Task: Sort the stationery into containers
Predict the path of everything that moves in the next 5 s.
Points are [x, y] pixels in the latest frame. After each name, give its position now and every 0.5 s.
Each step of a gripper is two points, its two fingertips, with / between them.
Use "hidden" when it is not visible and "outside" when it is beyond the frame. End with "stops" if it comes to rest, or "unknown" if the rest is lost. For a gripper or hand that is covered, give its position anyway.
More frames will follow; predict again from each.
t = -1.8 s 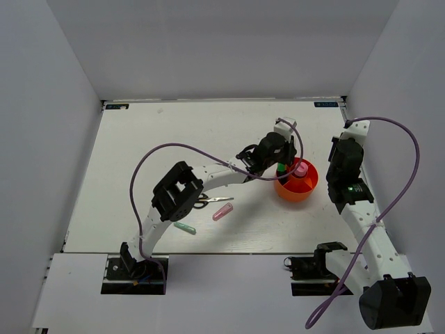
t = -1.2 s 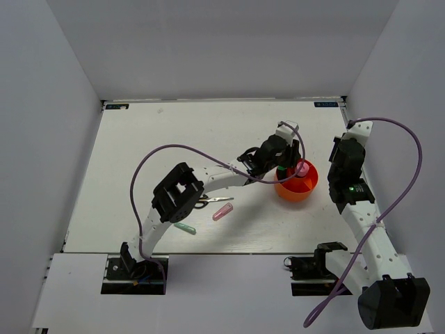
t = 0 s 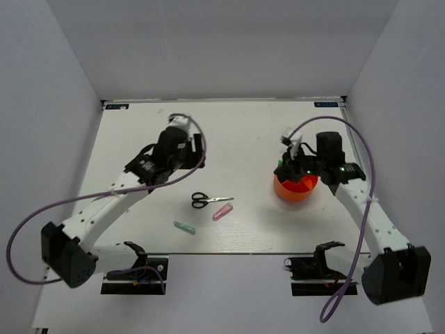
robot's left gripper: [186, 157]/[205, 157] [155, 194]/[156, 194] [139, 198]/[154, 194] [138, 200]/[153, 195] [139, 200]/[153, 195] [139, 200]/[153, 195] [156, 197]/[157, 197] [182, 189]/[188, 189] [191, 186]/[197, 188] [189, 189]/[194, 191] [192, 191]/[196, 193]
robot's right gripper: [273, 171]/[273, 171] [218, 183]/[218, 183] [193, 188]/[193, 188] [198, 190]/[198, 189] [199, 194]/[200, 191] [199, 195]/[201, 191] [199, 190]/[200, 186] [240, 165]/[240, 165] [259, 165]/[259, 165] [265, 166]/[265, 166] [266, 166]/[266, 166]

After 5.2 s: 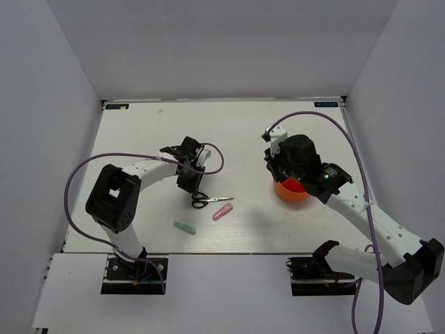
black-handled scissors: [209, 200] [209, 200] [209, 197] [231, 174] hidden hidden [277, 168] [277, 168] [278, 173] stops
robot's left gripper: [192, 192]/[197, 194] [192, 193]/[196, 195] [194, 194]/[194, 194] [212, 160]/[212, 160] [247, 147]/[247, 147] [275, 144]/[275, 144] [277, 154]/[277, 154] [279, 156]/[279, 156] [283, 165]/[283, 165] [287, 162]/[285, 169] [288, 159]/[286, 171]
robot's right gripper: [267, 166]/[267, 166] [268, 165]/[268, 165] [269, 165]/[271, 163] [298, 146]/[314, 141] [347, 129]/[357, 131] [390, 134]/[394, 137] [394, 137]/[398, 140] stops

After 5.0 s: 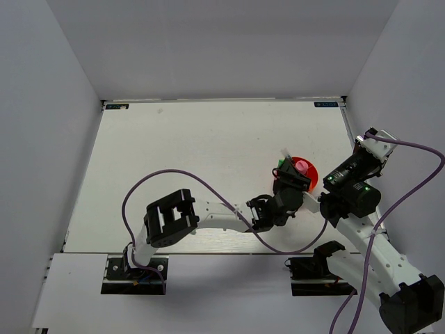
robot's left gripper: [288, 159]/[286, 171] [290, 163]/[288, 176] [287, 167]/[284, 184] [282, 176]/[278, 193] [279, 174]/[276, 191] [264, 171]/[266, 189] [206, 177]/[206, 177] [143, 198]/[158, 200] [162, 215]/[182, 220] [156, 208]/[177, 212] [136, 205]/[158, 201]
robot's right gripper: [394, 139]/[398, 142] [395, 139]/[398, 142] [395, 140]/[399, 143] [395, 140]/[399, 143] [394, 140]/[397, 143] [394, 140]/[397, 143] [321, 116]/[341, 113] [242, 184]/[241, 179] [242, 223]/[236, 213] [225, 208]/[220, 196] [226, 210]/[221, 199]

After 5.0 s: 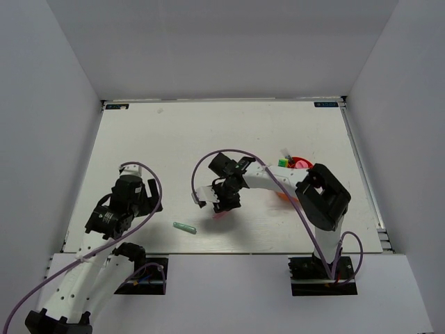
robot's left gripper: [136, 205]/[159, 201] [135, 205]/[158, 201] [137, 206]/[159, 202] [145, 208]/[167, 206] [146, 209]/[168, 207] stops
robot's right gripper: [226, 210]/[221, 199] [226, 210]/[222, 203] [230, 211]/[229, 208] [237, 185]/[237, 179] [294, 153]/[296, 148] [328, 154]/[329, 150] [333, 173]/[333, 168] [329, 183]/[328, 178] [324, 179]/[323, 174] stops

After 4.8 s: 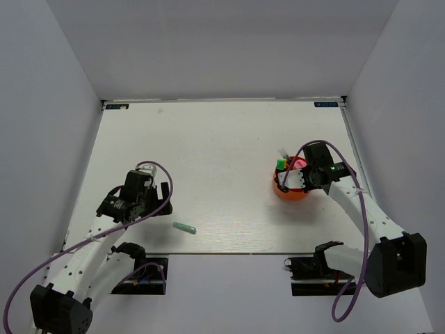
robot's left gripper: [148, 210]/[171, 208] [148, 210]/[171, 208] [148, 210]/[171, 208] [148, 210]/[171, 208] [148, 210]/[171, 208] [148, 210]/[171, 208] [148, 210]/[171, 208] [148, 210]/[171, 208] [152, 210]/[168, 208] [159, 209]/[171, 210] [140, 206]/[163, 206]
robot's right gripper: [324, 177]/[323, 172] [323, 180]/[322, 175] [323, 179]/[322, 175] [323, 179]/[321, 175] [322, 179]/[321, 174] [323, 180]/[321, 172] [322, 181]/[320, 172] [322, 180]/[318, 166] [319, 169]/[317, 155] [297, 177]/[297, 176] [232, 225]/[232, 216]

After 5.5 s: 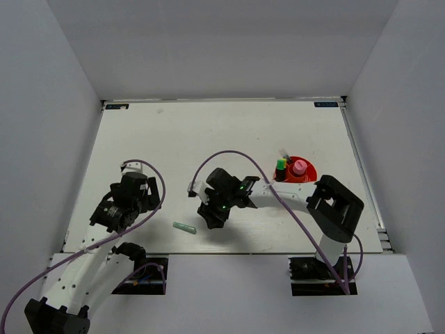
robot's left gripper: [130, 203]/[154, 199] [123, 201]/[147, 195] [119, 202]/[143, 195] [117, 202]/[142, 194] [116, 203]/[140, 194] [115, 203]/[140, 194] [117, 203]/[141, 195] [121, 204]/[145, 197] stops
robot's right gripper: [208, 227]/[211, 217] [193, 227]/[197, 214] [190, 231]/[194, 217] [190, 230]/[192, 224] [191, 228]/[192, 226] [205, 199]/[205, 197] [280, 153]/[280, 150] [320, 156]/[320, 153] [321, 164]/[320, 162] [331, 173]/[330, 171] [330, 173]/[329, 171]

